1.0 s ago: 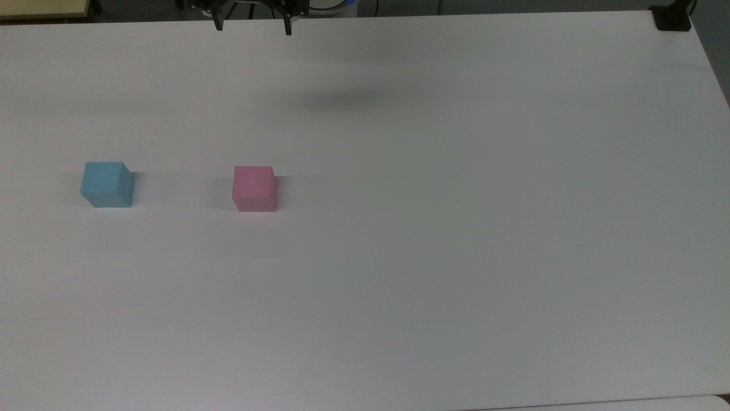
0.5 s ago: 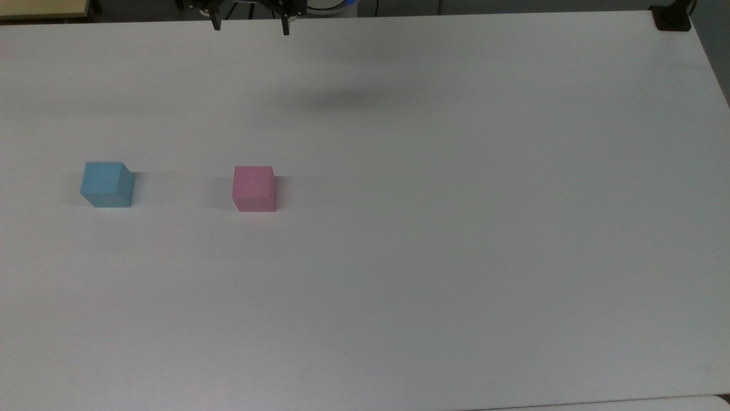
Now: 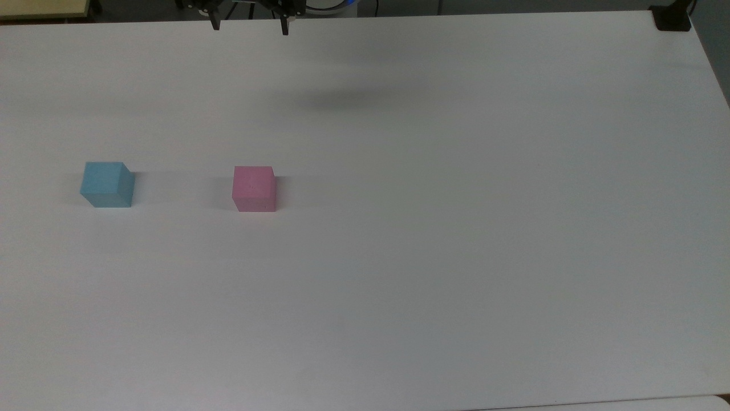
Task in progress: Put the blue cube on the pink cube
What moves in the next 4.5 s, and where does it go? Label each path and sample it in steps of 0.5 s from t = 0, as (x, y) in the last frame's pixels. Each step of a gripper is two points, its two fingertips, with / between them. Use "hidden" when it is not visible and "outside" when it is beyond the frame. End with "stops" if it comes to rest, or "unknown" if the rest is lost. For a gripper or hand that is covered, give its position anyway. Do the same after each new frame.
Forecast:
blue cube: (107, 184) (107, 184) (107, 184) (107, 184) (107, 184) (106, 184) (124, 181) (207, 162) (257, 177) (248, 177)
gripper: (219, 25)/(282, 29) (199, 30)/(263, 37) (98, 80)/(160, 86) (75, 138)/(131, 144) (69, 170)/(123, 178) (85, 179)/(129, 186) (86, 174)/(122, 179) (187, 162)/(224, 160) (238, 176)/(274, 172) (228, 174)/(263, 171)

